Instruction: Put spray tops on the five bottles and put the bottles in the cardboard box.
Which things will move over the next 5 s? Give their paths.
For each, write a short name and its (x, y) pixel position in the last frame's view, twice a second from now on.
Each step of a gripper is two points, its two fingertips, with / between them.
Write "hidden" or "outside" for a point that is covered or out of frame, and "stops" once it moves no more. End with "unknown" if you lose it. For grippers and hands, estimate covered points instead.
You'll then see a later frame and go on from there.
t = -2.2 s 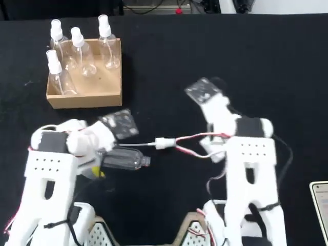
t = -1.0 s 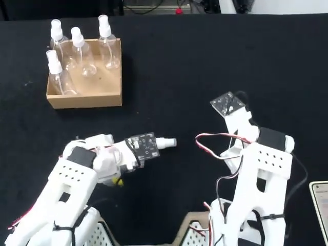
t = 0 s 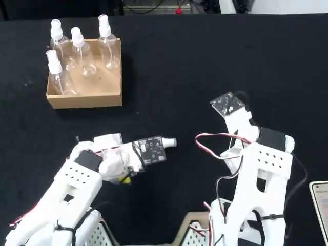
clear plastic bottle: hidden hidden (90, 157) (90, 157) (90, 157) (93, 157) (93, 157) (91, 157) (91, 157) (87, 156) (81, 155)
left gripper: (122, 156)/(129, 184) (107, 157)/(115, 181) (91, 158)/(101, 178) (86, 160)/(100, 180) (86, 161)/(101, 181) (91, 159)/(102, 179) (90, 160)/(103, 180) (87, 163)/(102, 183) (88, 161)/(100, 181) (83, 156)/(98, 170) (76, 149)/(95, 157)
right gripper: (232, 149)/(236, 146) (230, 150)/(234, 147) (229, 150)/(233, 148) (217, 147)/(222, 145) (209, 145)/(213, 142) (209, 145)/(213, 142) (209, 145)/(213, 142) (209, 145)/(213, 142) (209, 145)/(213, 142) (192, 140)/(198, 139) (172, 135)/(178, 134)

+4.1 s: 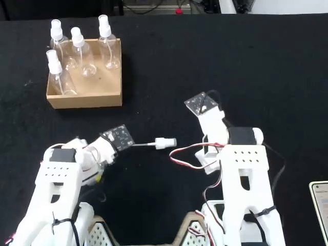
clear plastic bottle: (92, 157) (86, 156) (79, 155) (73, 153) stops
white spray top with tube: (152, 143) (152, 143) (152, 143) (152, 143) (152, 143) (152, 137) (152, 126) (152, 125) (151, 121) (153, 121) (155, 124)
left gripper: (89, 161)/(100, 181) (82, 154)/(97, 167) (75, 148)/(94, 154) (68, 141)/(92, 140) stops
right gripper: (209, 145)/(213, 142) (188, 139)/(194, 138) (168, 134)/(175, 133) (147, 129)/(155, 129) (151, 139)/(159, 137) (154, 136)/(162, 135) (156, 121)/(164, 124) (152, 118)/(160, 122) (149, 116)/(158, 120) (150, 117)/(160, 120) (152, 120)/(163, 119)

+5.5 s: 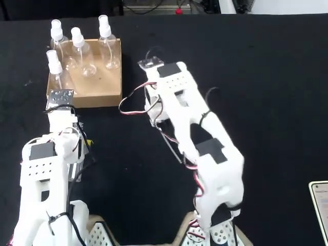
clear plastic bottle: (74, 155) (74, 155) (74, 155) (74, 155) (74, 155) (86, 144) (108, 128) (119, 126) (122, 128) stops
white spray top with tube: (158, 126) (158, 124) (156, 123) (153, 121) (153, 112) (162, 89) (163, 56) (158, 40) (147, 51) (140, 63) (136, 82)
left gripper: (68, 143)/(93, 142) (68, 143)/(93, 142) (68, 143)/(93, 142) (68, 143)/(93, 142) (68, 143)/(93, 142) (80, 133)/(104, 135) (101, 120)/(126, 127) (110, 120)/(136, 127) (114, 121)/(139, 128) (116, 121)/(141, 129) (116, 122)/(141, 130)
right gripper: (153, 122)/(165, 117) (150, 121)/(163, 115) (148, 120)/(161, 113) (144, 116)/(155, 111) (144, 106)/(155, 101) (151, 79)/(165, 75) (154, 44)/(171, 43) (150, 29)/(169, 31) (139, 41)/(157, 41) (132, 53)/(150, 54) (128, 73)/(146, 73)

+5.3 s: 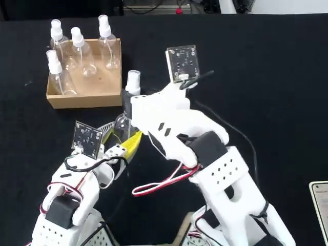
clear plastic bottle: (125, 129) (122, 129) (120, 128) (120, 128) (120, 127) (119, 127) (120, 127) (120, 127) (120, 127) (118, 125) (107, 111)
white spray top with tube: (132, 97) (130, 102) (127, 106) (127, 109) (126, 109) (124, 109) (122, 106) (124, 105) (124, 106) (121, 109) (106, 96)
left gripper: (117, 122)/(142, 131) (115, 122)/(140, 130) (113, 121)/(137, 129) (113, 121)/(137, 130) (112, 121)/(137, 129) (112, 121)/(136, 128) (111, 121)/(136, 128) (111, 121)/(136, 128) (111, 121)/(137, 128) (110, 118)/(135, 125) (97, 102)/(124, 107)
right gripper: (124, 90)/(141, 90) (121, 96)/(138, 95) (118, 103)/(135, 100) (118, 106)/(135, 101) (117, 107)/(136, 101) (116, 112)/(136, 104) (117, 112)/(135, 101) (130, 82)/(144, 74) (122, 71)/(128, 68) (122, 90)/(127, 87) (140, 100)/(145, 98)

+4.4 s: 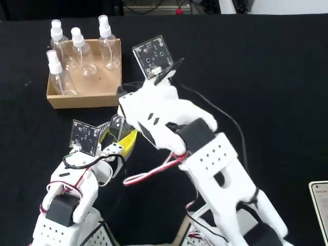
clear plastic bottle: (120, 128) (109, 114) (98, 100) (97, 84) (93, 79) (92, 69) (96, 65) (100, 63) (104, 69) (105, 76) (105, 75)
white spray top with tube: (124, 112) (109, 98) (95, 85) (94, 66) (90, 59) (88, 50) (92, 47) (98, 46) (102, 53) (103, 61) (103, 60)
left gripper: (112, 121)/(137, 129) (99, 106)/(126, 111) (86, 90)/(115, 92) (85, 75)/(114, 76) (81, 72)/(109, 72) (80, 60)/(108, 59) (84, 55)/(110, 54) (90, 52)/(113, 52) (94, 58)/(116, 58) (95, 66)/(117, 66) (95, 65)/(117, 65)
right gripper: (118, 88)/(124, 85) (136, 98)/(141, 96) (154, 109)/(159, 106) (158, 112)/(163, 110) (158, 113)/(163, 111) (158, 114)/(163, 112) (155, 116)/(159, 114) (150, 118)/(155, 116) stops

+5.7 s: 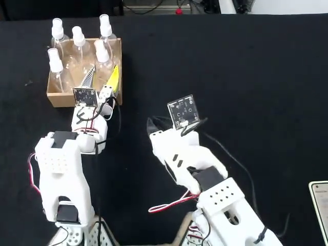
white spray top with tube: (103, 60) (103, 63) (103, 66) stops
left gripper: (95, 65)/(117, 65) (96, 66)/(119, 66) (96, 67)/(122, 68) (97, 69)/(128, 71) (94, 65)/(127, 68) (86, 71)/(102, 71) (74, 91)/(77, 92) (77, 122)/(82, 121) (77, 131)/(81, 131) (76, 140)/(81, 140) (76, 150)/(80, 150)
right gripper: (149, 118)/(153, 116) (149, 118)/(153, 116) (149, 118)/(153, 116) (149, 118)/(153, 116) (149, 118)/(153, 116) (149, 118)/(153, 116) (149, 118)/(153, 116) (182, 134)/(188, 133) (193, 143)/(198, 142) (204, 151)/(209, 151) (215, 160)/(220, 160)

